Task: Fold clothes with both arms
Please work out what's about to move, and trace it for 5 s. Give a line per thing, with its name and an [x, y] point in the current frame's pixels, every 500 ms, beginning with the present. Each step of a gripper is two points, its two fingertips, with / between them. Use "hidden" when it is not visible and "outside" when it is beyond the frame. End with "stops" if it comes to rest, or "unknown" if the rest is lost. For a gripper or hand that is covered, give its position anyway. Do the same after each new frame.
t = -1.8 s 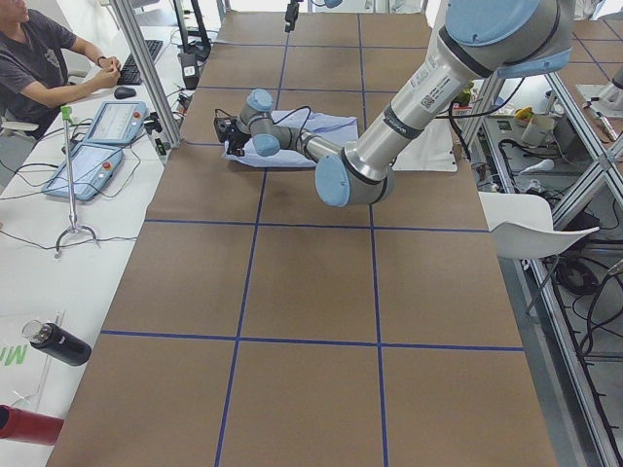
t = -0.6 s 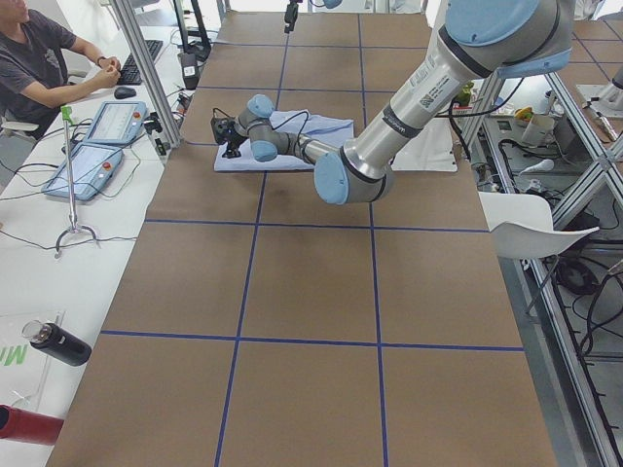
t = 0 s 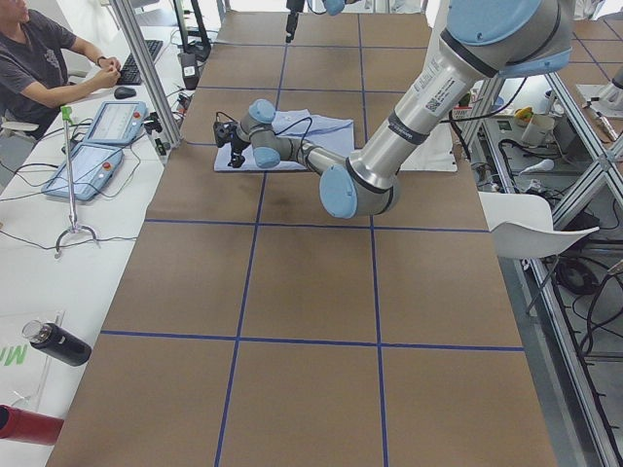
robot's left gripper: [230, 165]/[226, 144] [239, 175]/[237, 153] [238, 176]/[237, 154] [238, 179]/[237, 157] [239, 181]/[238, 159] [240, 182]/[238, 159] [240, 181]/[239, 159] [241, 181]/[239, 159] [240, 178]/[239, 156] stops
robot's right gripper: [289, 44]/[292, 41] [288, 69]/[290, 61] [283, 98]/[284, 86] [289, 118]/[287, 104] [296, 131]/[293, 115] [300, 137]/[296, 120] [302, 137]/[298, 120] [302, 137]/[298, 120] [300, 135]/[296, 117] [294, 123]/[289, 106] [292, 110]/[286, 94]

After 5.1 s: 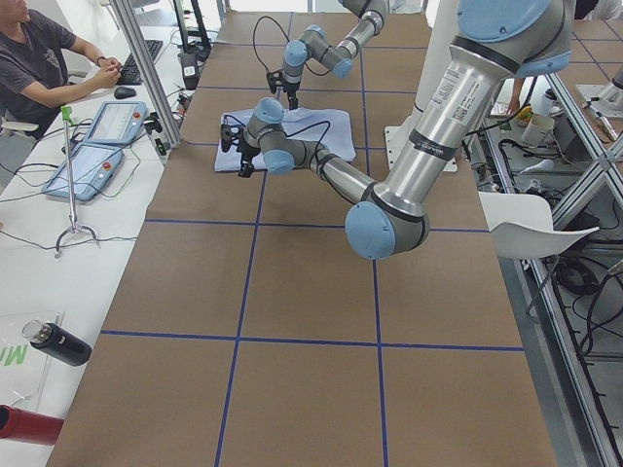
robot's left gripper: [241, 175]/[239, 153] [240, 174]/[239, 151] [240, 167]/[239, 145] [240, 160]/[239, 137] [240, 159]/[239, 136] stops
robot's right gripper: [292, 108]/[286, 91] [288, 104]/[282, 88] [286, 116]/[279, 101] [290, 121]/[284, 107] [296, 121]/[289, 106] [301, 124]/[294, 110] [302, 122]/[295, 108] [299, 115]/[293, 101] [293, 105]/[287, 91] [291, 104]/[286, 90] [286, 109]/[280, 96]

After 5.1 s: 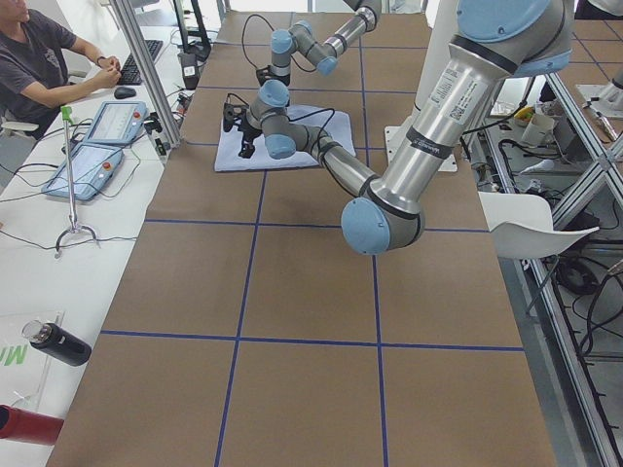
robot's left gripper: [241, 155]/[241, 132] [241, 155]/[241, 132] [241, 155]/[241, 132] [246, 152]/[246, 129] [287, 144]/[283, 122] [333, 142]/[326, 122] [356, 157]/[347, 138] [357, 163]/[348, 147] [354, 161]/[349, 151] [348, 155]/[348, 154] [345, 151]/[345, 151]
robot's right gripper: [285, 111]/[279, 98] [285, 112]/[280, 98] [284, 108]/[279, 95] [282, 103]/[277, 90] [291, 93]/[286, 82] [300, 87]/[298, 78] [303, 84]/[302, 75] [303, 84]/[303, 75] [303, 84]/[303, 76] [304, 84]/[304, 76] [317, 96]/[321, 87]

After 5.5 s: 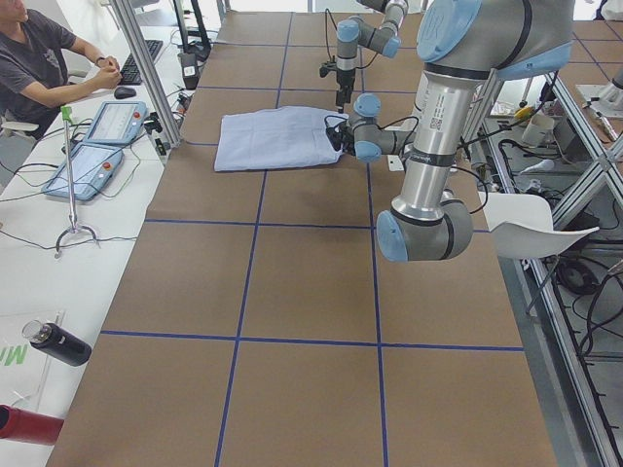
robot's left gripper: [344, 151]/[344, 150] [343, 150]/[343, 150] [342, 150]/[342, 150] [342, 150]/[342, 150] [342, 150]/[342, 150] [341, 150]/[341, 150] [341, 149]/[341, 149] [341, 149]/[341, 149] [340, 149]/[340, 148] [340, 145]/[340, 145] [347, 137]/[346, 137]
robot's right gripper: [340, 113]/[346, 103] [348, 121]/[357, 111] [341, 121]/[352, 112] [341, 126]/[352, 117] [344, 129]/[355, 120] [343, 130]/[355, 121] [343, 131]/[354, 122] [345, 130]/[350, 125] [345, 127]/[346, 127] [344, 124]/[344, 124] [349, 115]/[349, 114]

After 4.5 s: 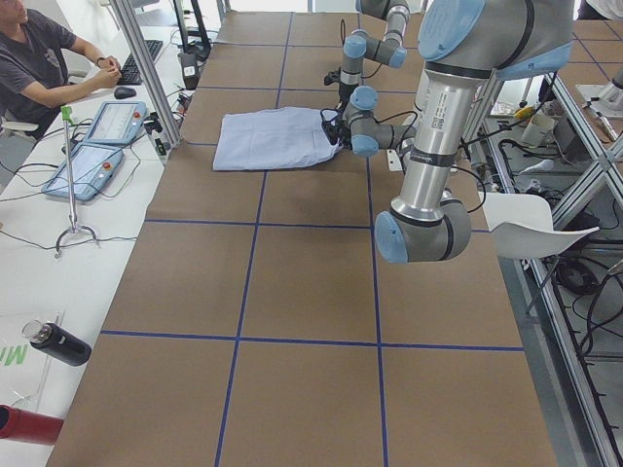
light blue shirt: [279, 138] [288, 139] [300, 139] [317, 140] [335, 142] [335, 143] [332, 144] [329, 145] [327, 145] [324, 144] [322, 144]
robot's left gripper: [340, 145]/[340, 145] [348, 136]/[348, 136] [358, 127]/[358, 126] [378, 117]/[378, 116] [388, 110]/[388, 109] [378, 116]/[378, 115] [360, 121]/[360, 120] [332, 133]/[332, 132] [317, 146]/[317, 146] [312, 150]/[312, 150] [308, 154]/[307, 154]
robot's right gripper: [344, 124]/[344, 124] [350, 113]/[350, 113] [362, 101]/[362, 101] [378, 87]/[378, 87] [382, 80]/[382, 80] [364, 89]/[365, 89] [347, 96]/[347, 96] [334, 105]/[334, 104] [323, 115]/[324, 115] [312, 116]/[312, 116] [304, 123]/[304, 123]

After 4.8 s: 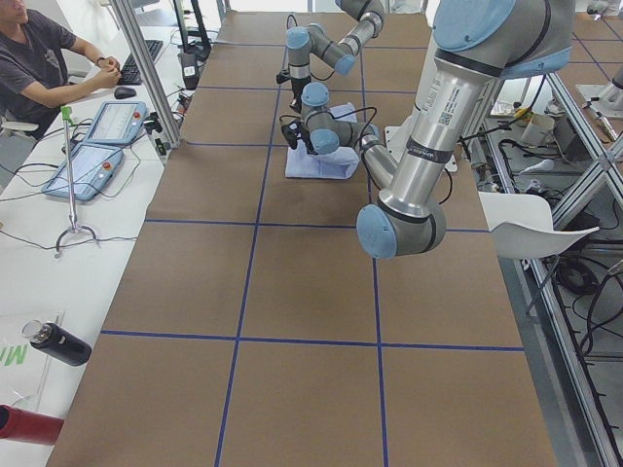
robot's left gripper: [310, 153]/[310, 152] [303, 157]/[303, 157] [299, 158]/[299, 158] [297, 158]/[297, 158] [290, 162]/[283, 150] [287, 162]/[276, 144] [286, 162]/[274, 143] [298, 159]/[287, 140] [325, 152]/[315, 132] [339, 149]/[333, 138] [336, 156]/[336, 156]
robot's right gripper: [306, 121]/[306, 121] [303, 125]/[303, 125] [303, 126]/[303, 126] [302, 126]/[303, 125] [293, 124]/[304, 118] [304, 132]/[315, 124] [305, 142]/[312, 132] [293, 144]/[298, 132] [278, 141]/[283, 130] [266, 129]/[271, 120] [261, 119]/[267, 111]

